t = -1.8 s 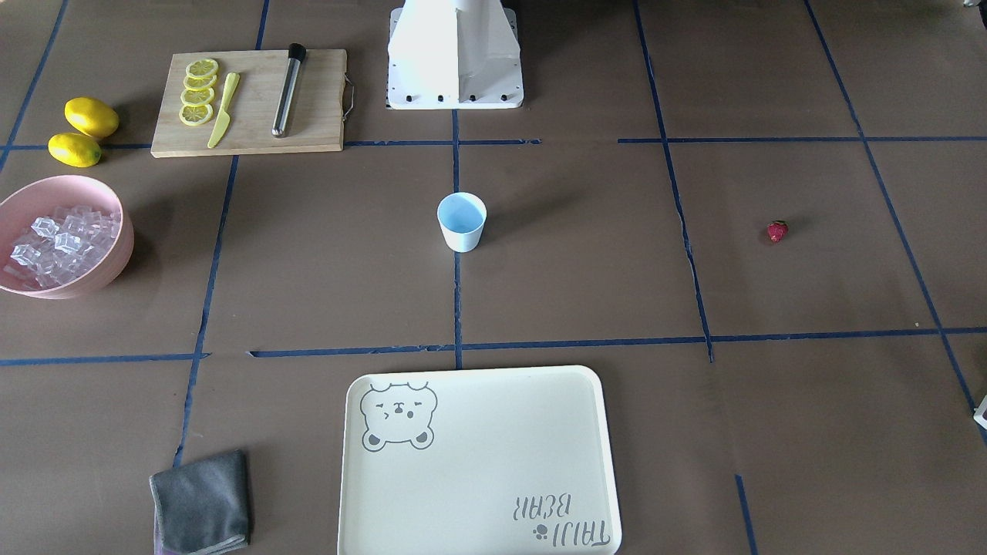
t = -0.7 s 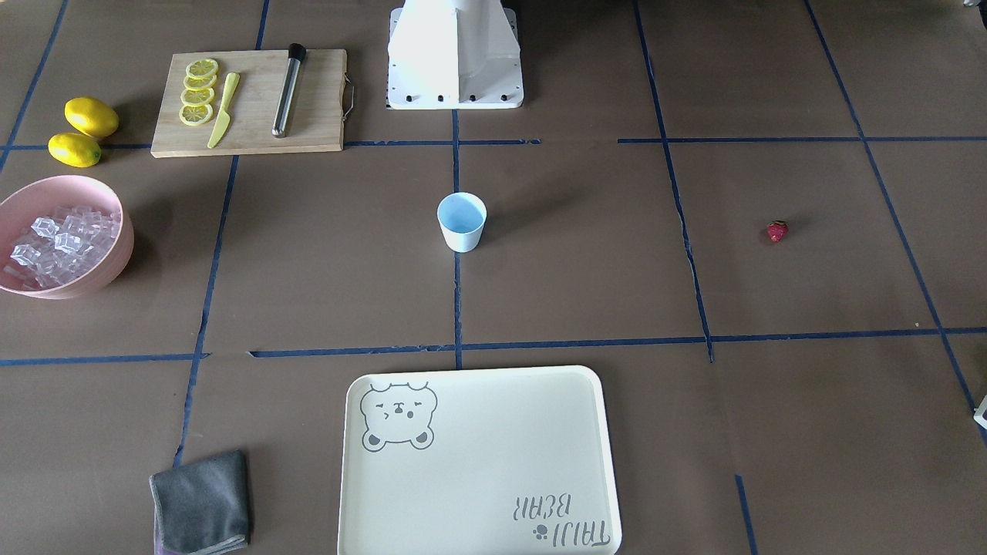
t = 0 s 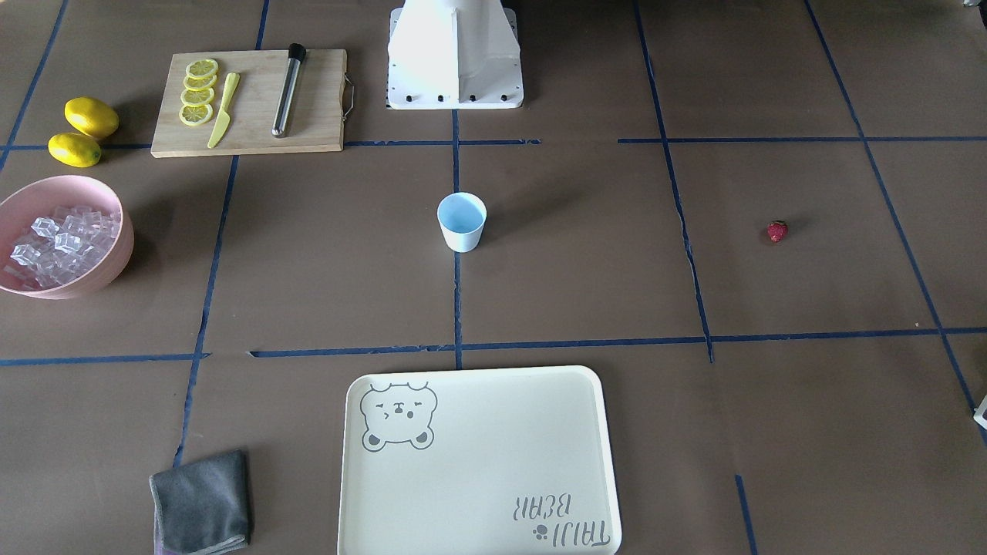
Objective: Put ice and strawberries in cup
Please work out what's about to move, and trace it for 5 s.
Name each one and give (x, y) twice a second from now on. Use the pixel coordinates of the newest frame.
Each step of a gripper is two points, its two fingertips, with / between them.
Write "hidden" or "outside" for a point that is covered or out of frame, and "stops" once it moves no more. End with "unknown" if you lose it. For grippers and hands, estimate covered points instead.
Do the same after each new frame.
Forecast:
clear ice cube: (25, 254) (25, 254) (25, 254) (25, 254) (25, 254) (25, 254) (25, 254) (21, 250) (16, 243) (13, 236) (37, 220)
robot's right gripper: outside (3, 230)/outside (26, 247)/outside (36, 252)/outside (35, 251)/outside (39, 253)/(0, 263) (46, 252)/(10, 261) (47, 250)/(14, 259) (43, 251)/(20, 258) (24, 234)/(9, 238) (34, 213)/(17, 218)

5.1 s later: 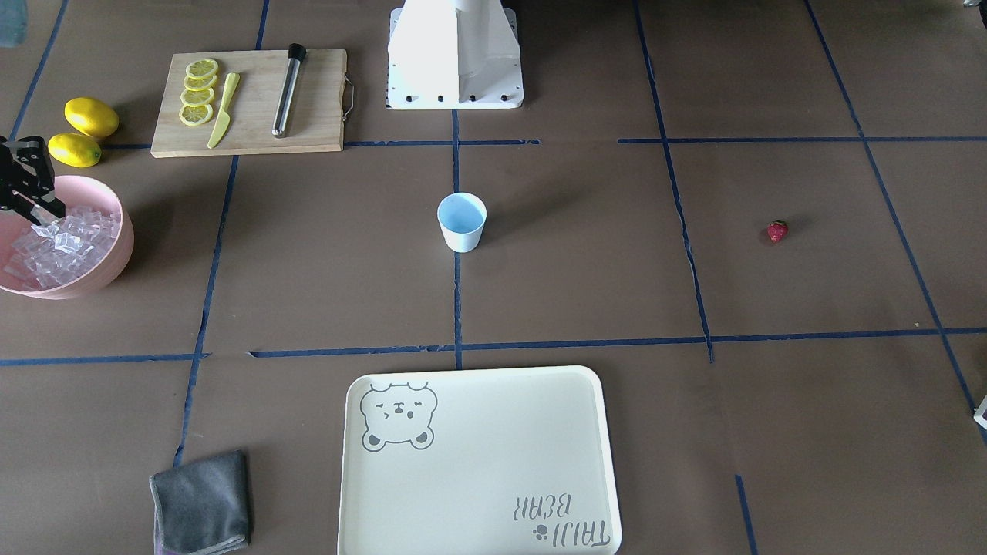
clear ice cube: (43, 216) (248, 198) (324, 199) (384, 202) (443, 206) hidden hidden hidden hidden hidden hidden
robot's right gripper: (62, 212)/(46, 218) (269, 196)/(255, 201) (403, 200)/(389, 204) (442, 208)/(429, 211) (458, 205)/(445, 208) (471, 203)/(456, 207) (493, 195)/(446, 206) (435, 189)/(374, 201) (295, 193)/(226, 209) (192, 201)/(120, 223) (122, 200)/(54, 226)

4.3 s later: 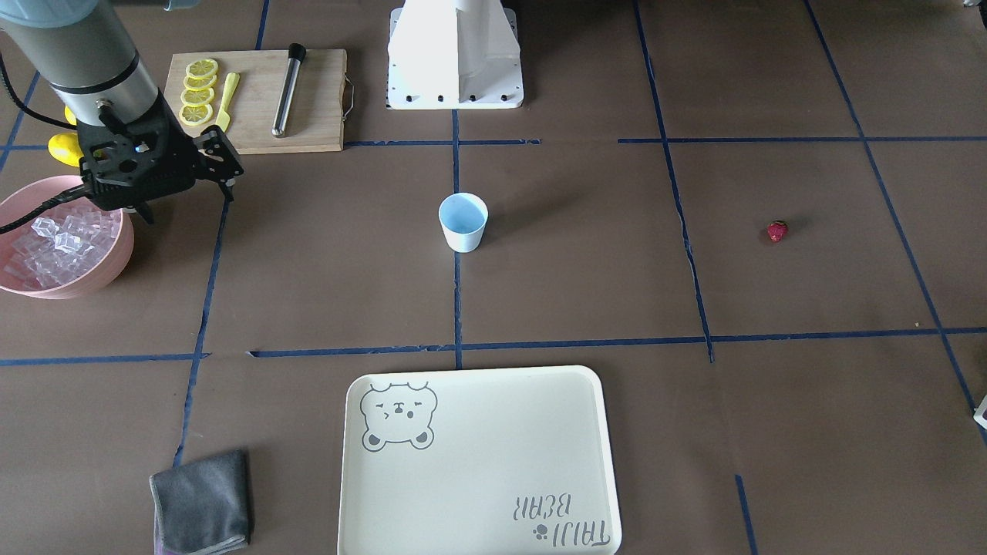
robot's right gripper: (226, 198)/(153, 218) (147, 201)/(78, 226) (100, 206)/(31, 231) (87, 220)/(23, 244) (86, 232)/(24, 254) (87, 237)/(32, 257) (92, 237)/(42, 255) (94, 236)/(48, 253) (93, 237)/(52, 252) stops

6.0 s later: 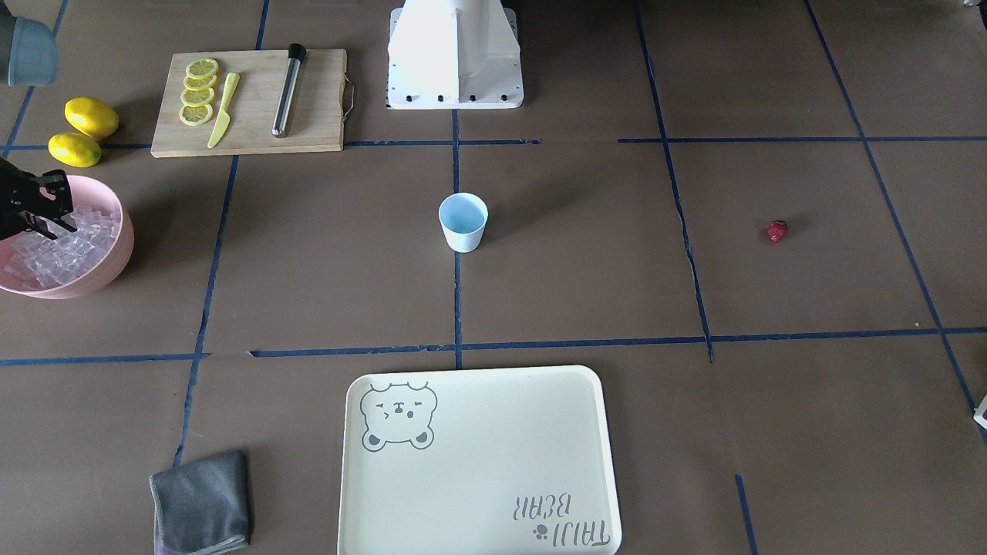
clear ice cube: (60, 230) (151, 202) (241, 195) (330, 202) (418, 208) hidden hidden hidden hidden hidden hidden
robot's right gripper: (73, 225)/(58, 231) (137, 198)/(122, 205) (303, 178)/(289, 183) (404, 187)/(391, 191) (461, 211)/(448, 215) (467, 209)/(454, 213) (486, 198)/(440, 209) (442, 180)/(381, 194) (300, 185)/(234, 204) (181, 194)/(114, 216) (117, 198)/(51, 218)

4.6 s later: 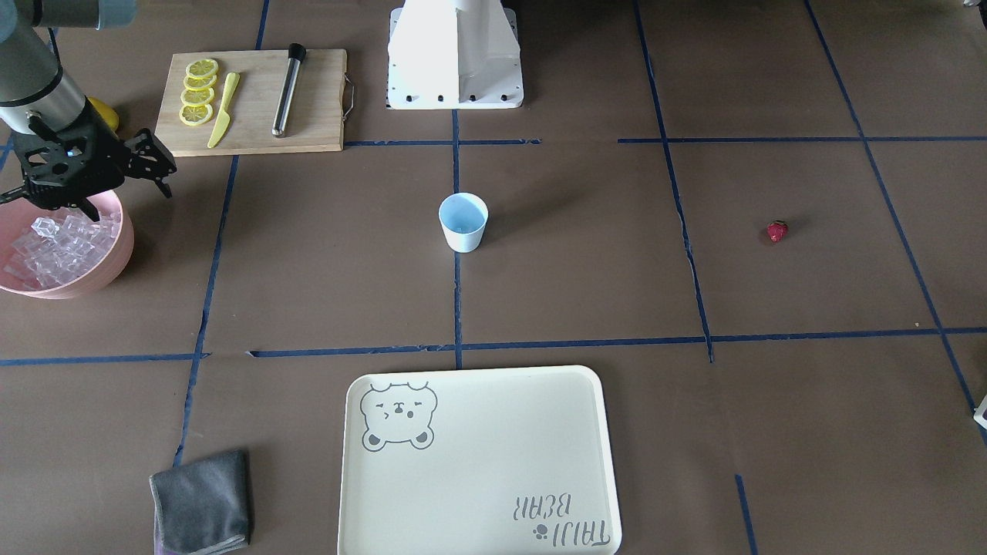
clear ice cube: (45, 227) (45, 227) (45, 227) (45, 227) (45, 227) (45, 227) (46, 227) (47, 226) (62, 223) (77, 219) (165, 210)
robot's right gripper: (167, 194)/(100, 216) (109, 200)/(42, 220) (85, 210)/(18, 227) (79, 219)/(14, 234) (73, 221)/(15, 234) (68, 226)/(25, 235) (65, 228)/(30, 236) (61, 225)/(39, 230) (54, 221)/(34, 226) (70, 212)/(50, 219) (186, 210)/(167, 219)

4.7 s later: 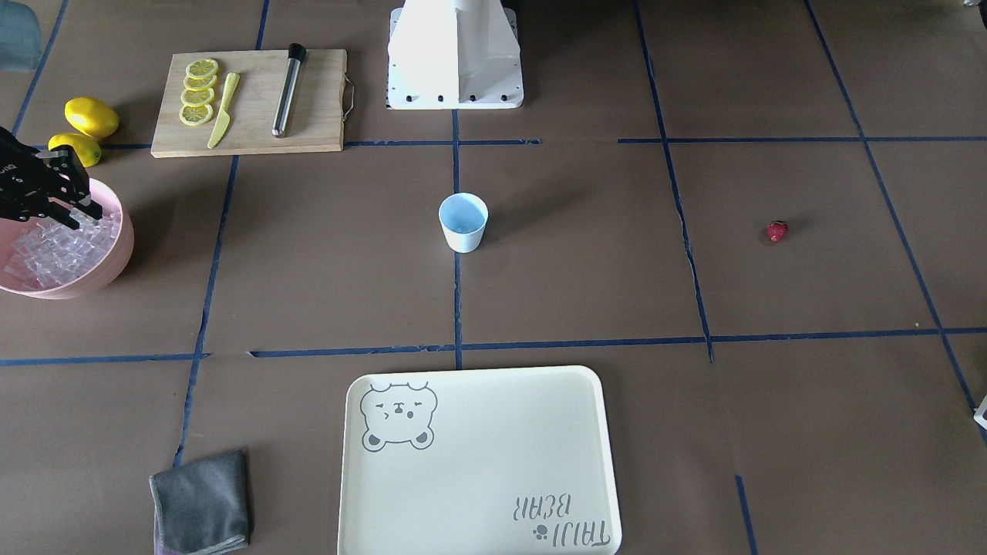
clear ice cube: (83, 217) (232, 204) (381, 191) (429, 199) (448, 213) (461, 224) stops
robot's left gripper: outside outside outside outside outside/(985, 158) outside/(961, 164) (934, 179)/(884, 182) (862, 197)/(812, 201) (815, 213)/(768, 217) (794, 220)/(748, 225) (790, 223)/(748, 227)
robot's right gripper: (102, 214)/(82, 222) (272, 199)/(254, 207) (408, 187)/(390, 192) (469, 201)/(451, 206) (476, 201)/(457, 205) (486, 190)/(433, 202) (425, 187)/(364, 199) (332, 193)/(269, 210) (252, 199)/(186, 220) (167, 205)/(98, 230) (107, 207)/(35, 233)

